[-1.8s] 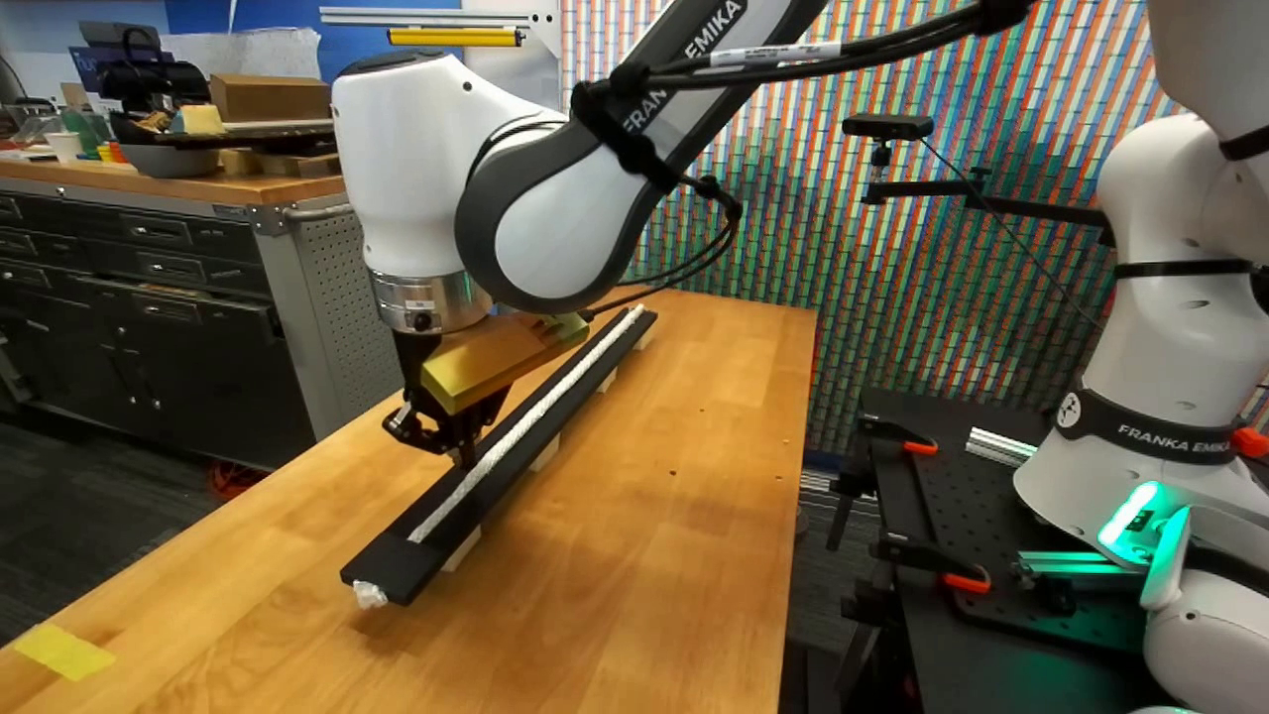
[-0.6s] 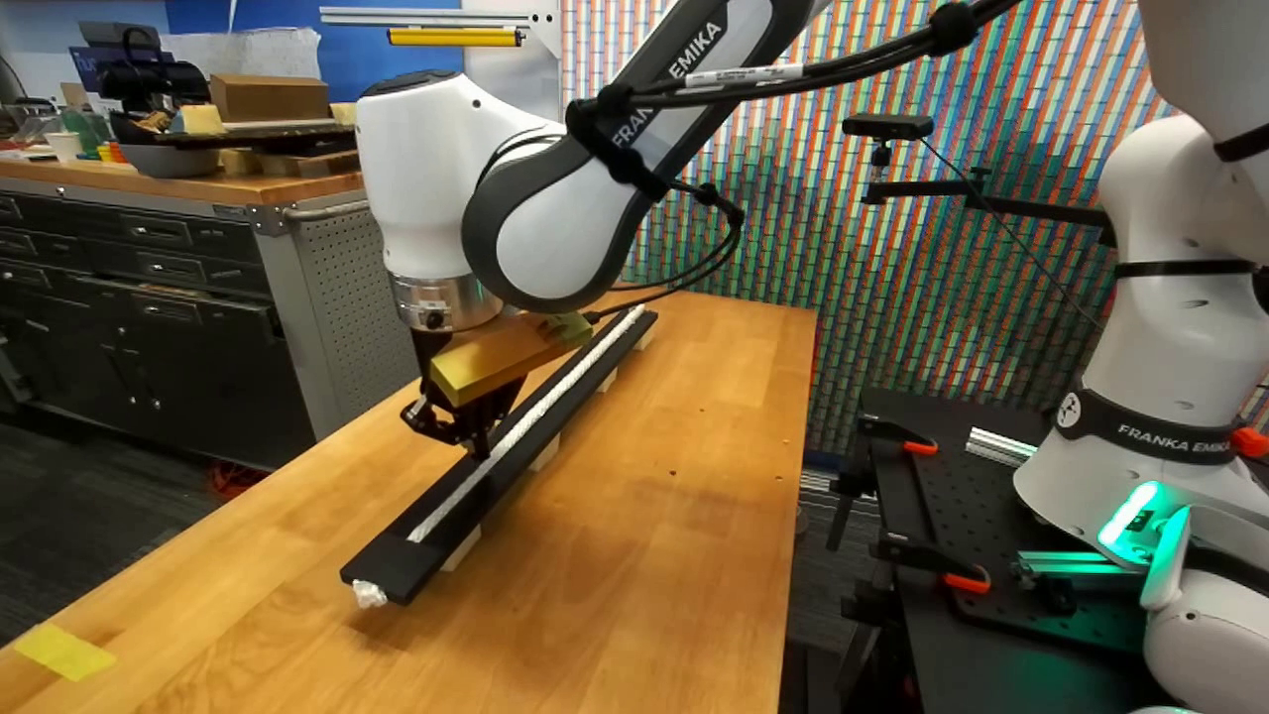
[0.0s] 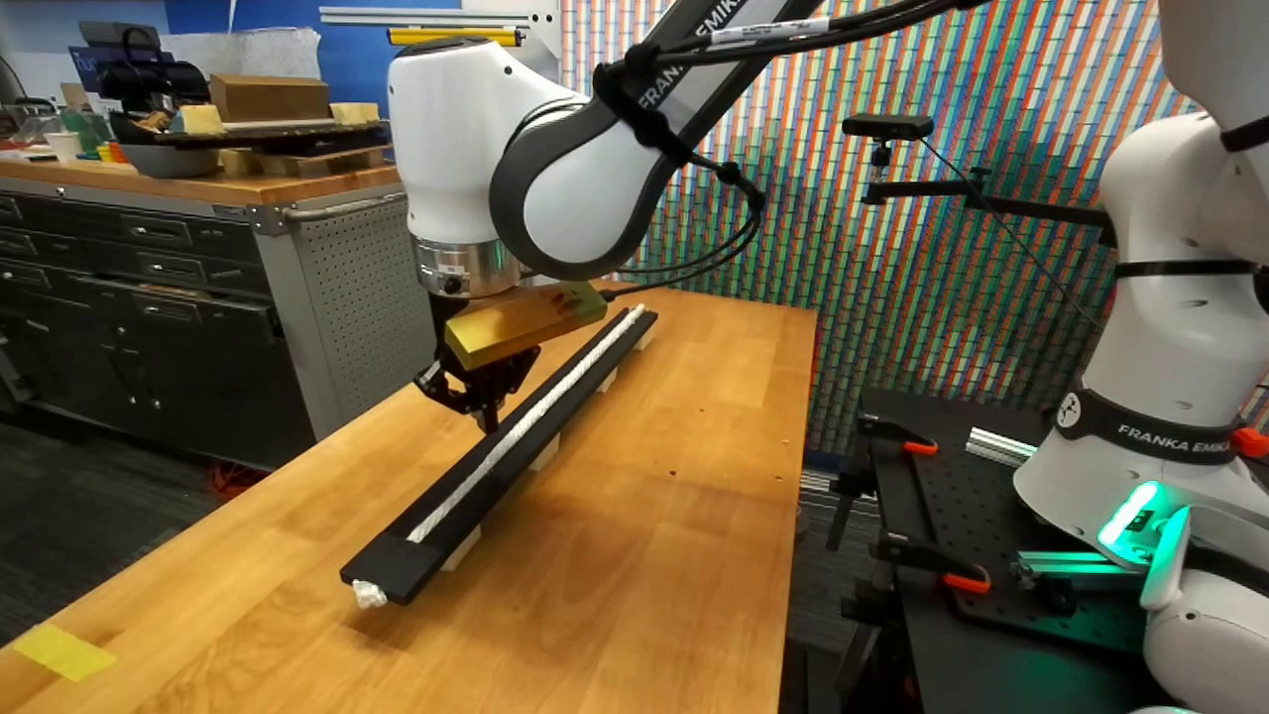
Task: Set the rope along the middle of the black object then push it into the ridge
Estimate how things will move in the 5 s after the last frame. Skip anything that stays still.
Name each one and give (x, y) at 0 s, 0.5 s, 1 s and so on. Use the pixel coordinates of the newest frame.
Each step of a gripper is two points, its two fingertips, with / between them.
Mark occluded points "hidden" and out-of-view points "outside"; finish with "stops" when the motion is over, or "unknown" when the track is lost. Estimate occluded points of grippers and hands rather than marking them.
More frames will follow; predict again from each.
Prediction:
gripper: (490, 428)/(488, 428) (505, 445)/(504, 446) (505, 443)/(503, 444) (503, 425)/(501, 425) (519, 410)/(517, 411) (536, 428)/(534, 429) (532, 423)/(530, 424) (525, 386)/(524, 387) (544, 386)/(543, 387) (551, 409)/(549, 410) (547, 404)/(545, 405)

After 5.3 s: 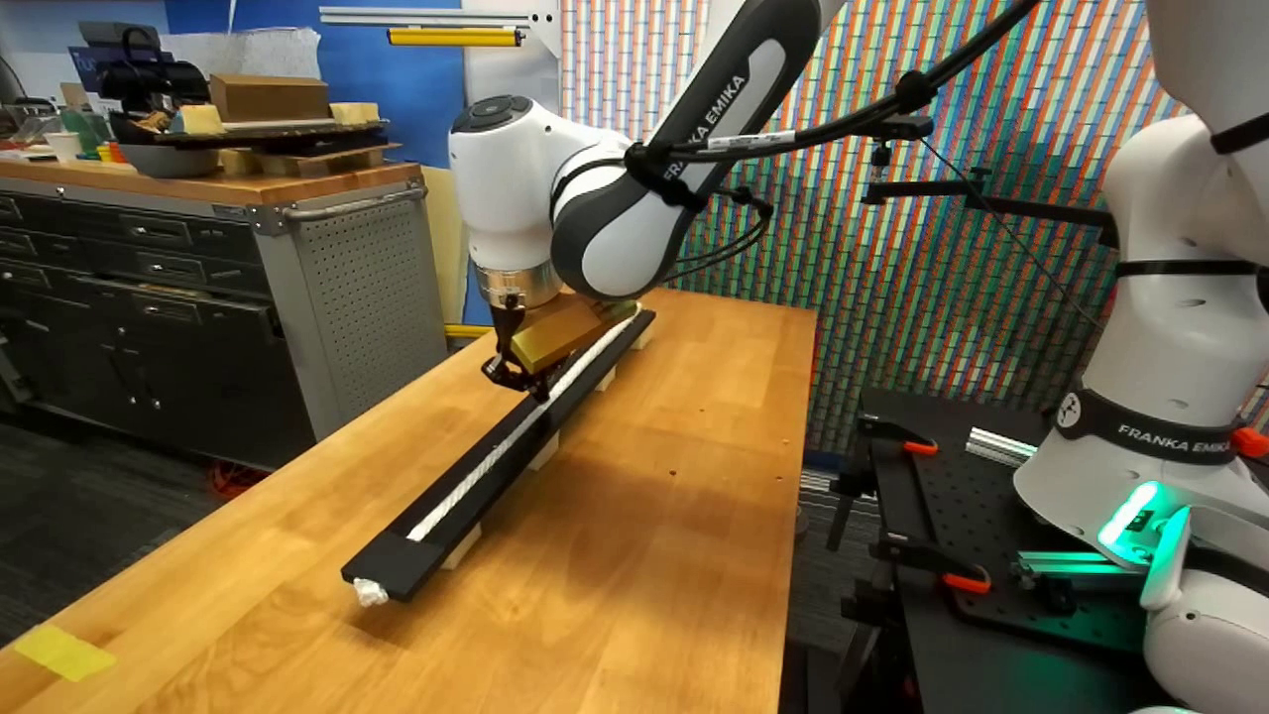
gripper: (541, 397)/(540, 398) (551, 377)/(549, 378) (564, 387)/(562, 388) (562, 386)/(560, 386) (570, 380)/(569, 381) (574, 366)/(572, 366) (586, 372)/(584, 373) (574, 368)/(573, 368) (560, 366)/(559, 367) (563, 364)/(561, 365) (571, 371)/(570, 372)

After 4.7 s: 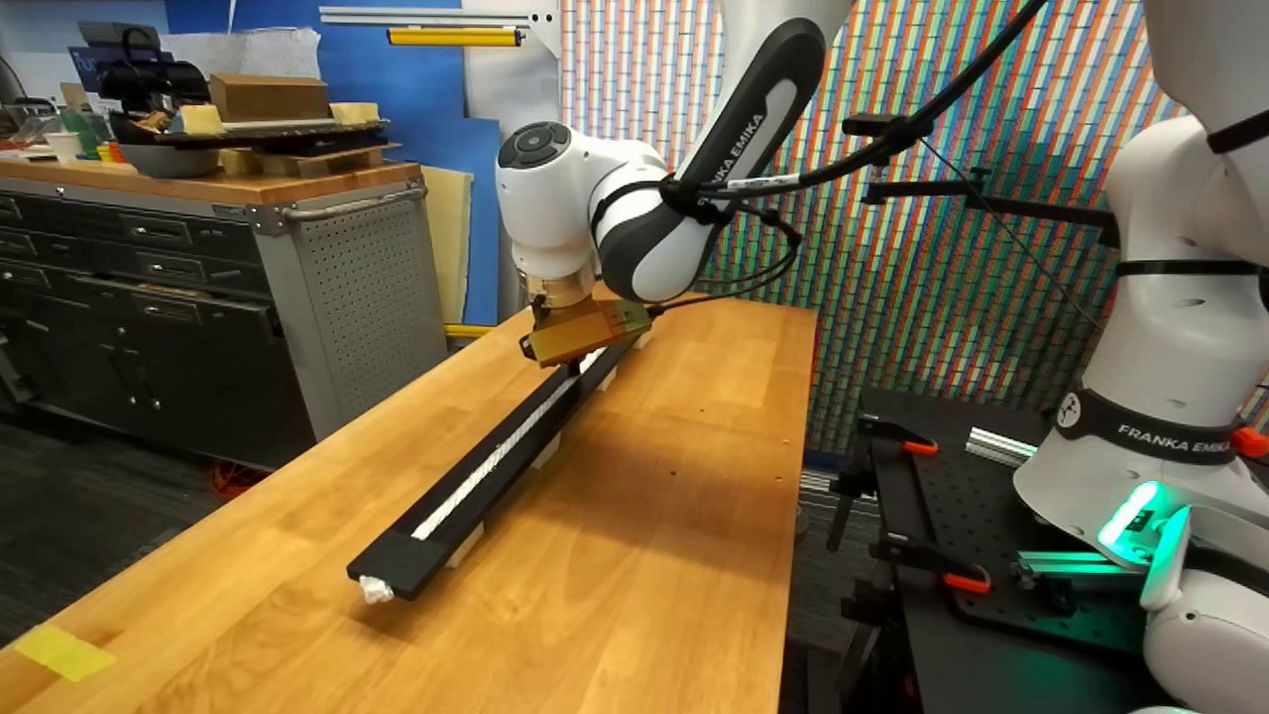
gripper: (574, 371)/(572, 372) (571, 371)/(569, 372) (573, 373)/(571, 373) (573, 373)/(571, 373) (571, 365)/(570, 365) (580, 356)/(579, 357) (583, 353)/(583, 354) (577, 334)/(577, 335) (583, 344)/(582, 344) stops

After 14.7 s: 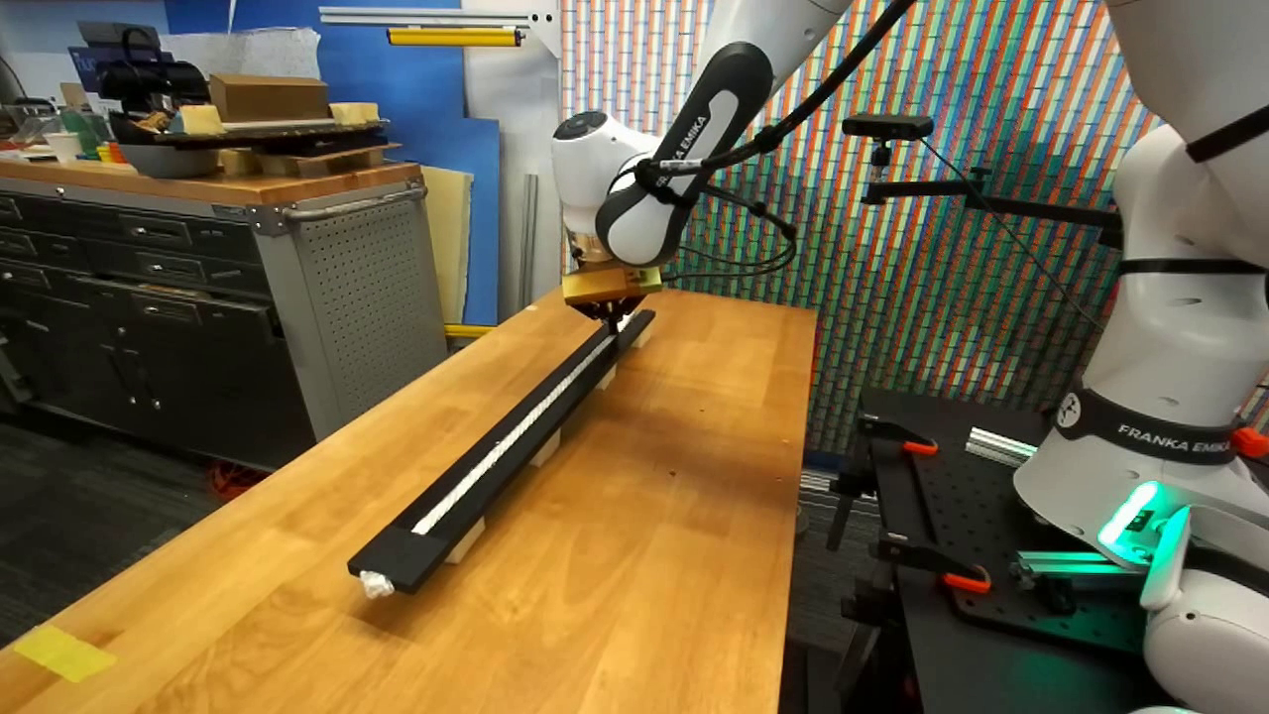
gripper: (614, 331)/(613, 331) (614, 329)/(613, 330) (621, 322)/(621, 322) (626, 319)/(626, 319) (628, 322)/(627, 322) (630, 323)/(629, 323) (628, 321)/(628, 322) (632, 313)/(632, 313) stops

